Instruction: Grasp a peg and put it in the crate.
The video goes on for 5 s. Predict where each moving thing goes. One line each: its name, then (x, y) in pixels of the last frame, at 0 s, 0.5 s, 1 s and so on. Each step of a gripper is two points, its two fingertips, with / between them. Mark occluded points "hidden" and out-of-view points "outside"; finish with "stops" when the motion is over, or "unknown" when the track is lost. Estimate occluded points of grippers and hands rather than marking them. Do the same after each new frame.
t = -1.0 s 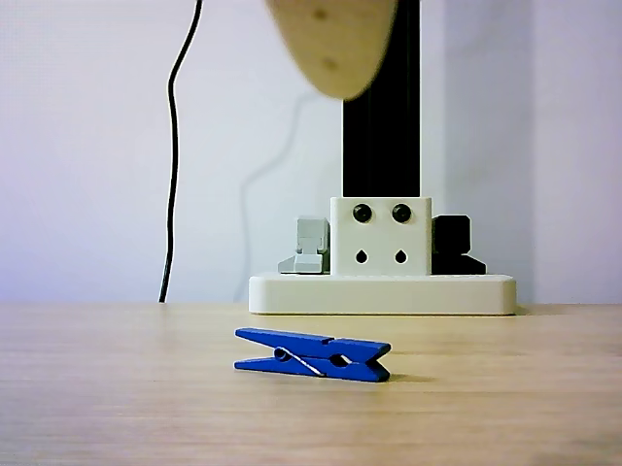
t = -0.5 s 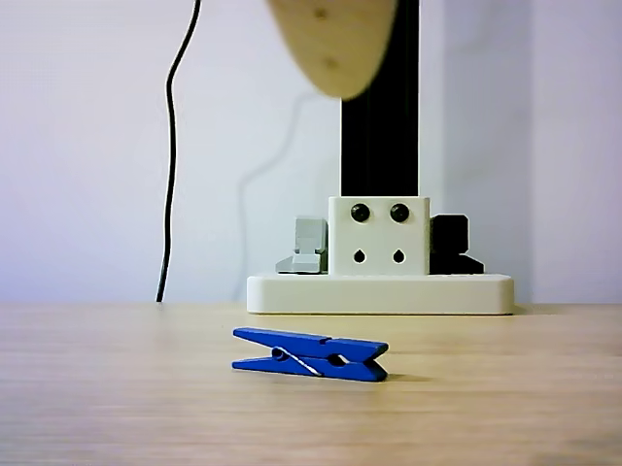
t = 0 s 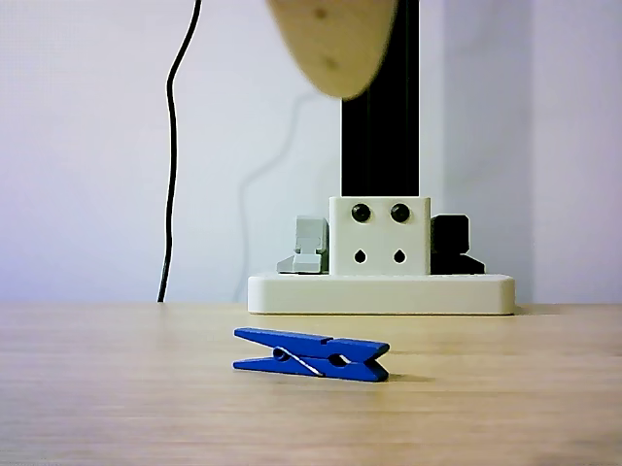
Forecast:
blue clothes peg: (313, 355) (313, 355) (313, 355) (313, 355) (313, 355) (316, 354) (368, 353) (399, 352) (394, 356) (372, 362) (381, 245)
white robot gripper: (343, 96)/(347, 91) (343, 96)/(347, 91) (343, 96)/(347, 91) (343, 117)/(349, 112) (343, 170)/(353, 164) (332, 223)/(355, 208) (328, 247)/(351, 229) (332, 288)/(386, 266) (328, 381)/(388, 356) (328, 380)/(354, 367) (377, 272)/(338, 253)

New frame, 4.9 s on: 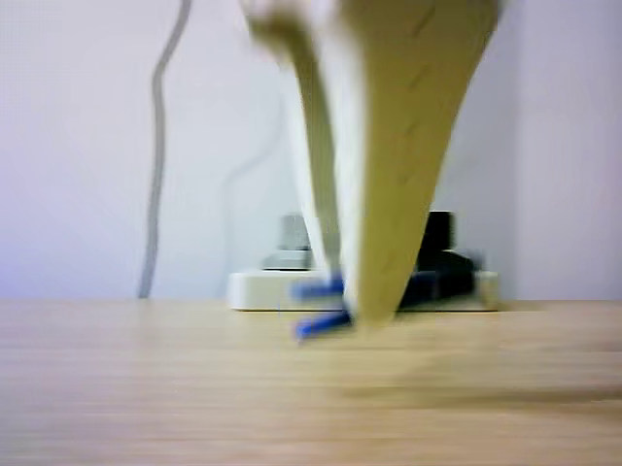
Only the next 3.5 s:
blue clothes peg: (385, 296) (363, 40) (361, 39) (370, 206) (382, 307) hidden hidden hidden
white robot gripper: (372, 324)/(337, 306) (397, 61)/(340, 41) (390, 49)/(337, 35) (389, 150)/(267, 118) (387, 173)/(280, 143) outside outside (347, 29)/(351, 23)

